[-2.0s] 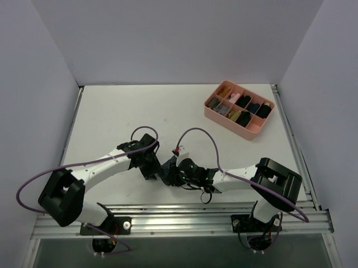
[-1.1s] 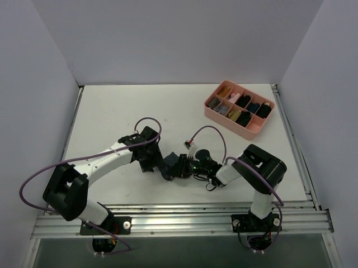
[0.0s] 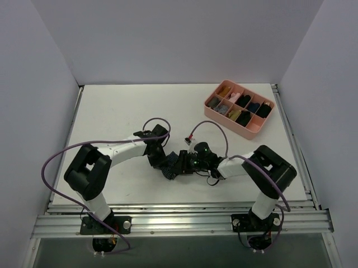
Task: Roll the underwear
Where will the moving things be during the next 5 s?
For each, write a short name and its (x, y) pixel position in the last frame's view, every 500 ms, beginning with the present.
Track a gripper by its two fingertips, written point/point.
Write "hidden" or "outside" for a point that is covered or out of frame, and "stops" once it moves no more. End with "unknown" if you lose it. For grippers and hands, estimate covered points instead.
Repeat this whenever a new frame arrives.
dark striped underwear: (171, 166) (172, 166) (174, 166) (174, 166) (171, 166) (161, 169) (157, 169) (156, 169) (156, 169) (158, 169) (159, 169)
robot's left gripper: (162, 168)/(165, 167) (163, 169)/(166, 168) (164, 169)/(167, 169) (164, 170)/(167, 169) (164, 171)/(166, 170) (149, 172)/(159, 167) (142, 171)/(154, 165) (140, 172)/(152, 165) (143, 172)/(154, 166) (153, 169)/(155, 168) (155, 169)/(158, 168)
robot's right gripper: (171, 171)/(175, 171) (174, 174)/(183, 170) (161, 180)/(169, 172) (163, 179)/(171, 171) (168, 176)/(171, 173) (161, 176)/(164, 174) (157, 176)/(160, 175) (157, 176)/(159, 175) (156, 176)/(159, 175) (159, 174)/(164, 172) (164, 174)/(171, 170)

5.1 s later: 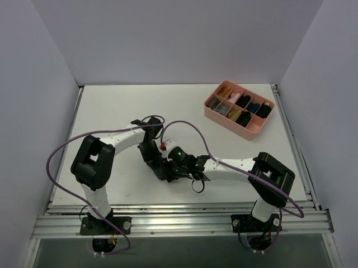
dark striped underwear: (159, 169) (159, 168) hidden (157, 170) (159, 171) (160, 171) (163, 170) (166, 171) (168, 173) stops
robot's left gripper: (156, 169)/(158, 168) (156, 169)/(158, 168) (156, 170)/(158, 169) (146, 173)/(154, 168) (139, 171)/(149, 165) (148, 169)/(157, 163) (157, 168)/(161, 166) (162, 168)/(166, 167) stops
robot's right gripper: (164, 176)/(172, 171) (157, 176)/(165, 168) (158, 175)/(161, 171) (158, 176)/(161, 175) (160, 176)/(163, 175) (162, 175)/(164, 174) (163, 172)/(166, 172) (172, 165)/(178, 162) (171, 172)/(181, 169) (166, 173)/(175, 171) (162, 178)/(171, 176)

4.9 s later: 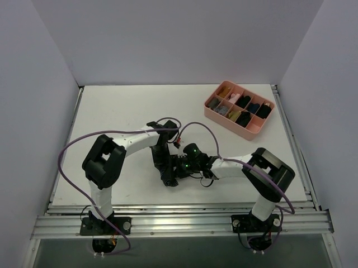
dark striped underwear: (168, 175) (172, 176) (176, 174) (203, 133) (248, 110) (252, 124) stops
robot's left gripper: (162, 171)/(166, 170) (162, 171)/(166, 170) (147, 145)/(159, 139) (150, 143)/(165, 133) (153, 146)/(167, 136) (154, 148)/(168, 138) (152, 147)/(165, 137) (151, 147)/(164, 136) (151, 144)/(164, 133) (151, 144)/(164, 133) (149, 139)/(162, 129)
robot's right gripper: (162, 178)/(171, 176) (167, 178)/(171, 177) (175, 180)/(179, 180) (198, 117)/(204, 118) (256, 112)/(261, 115) (250, 124)/(256, 126) (247, 130)/(252, 132) (247, 129)/(253, 132) (249, 117)/(258, 120) (251, 125)/(254, 126) (250, 126)/(253, 127)

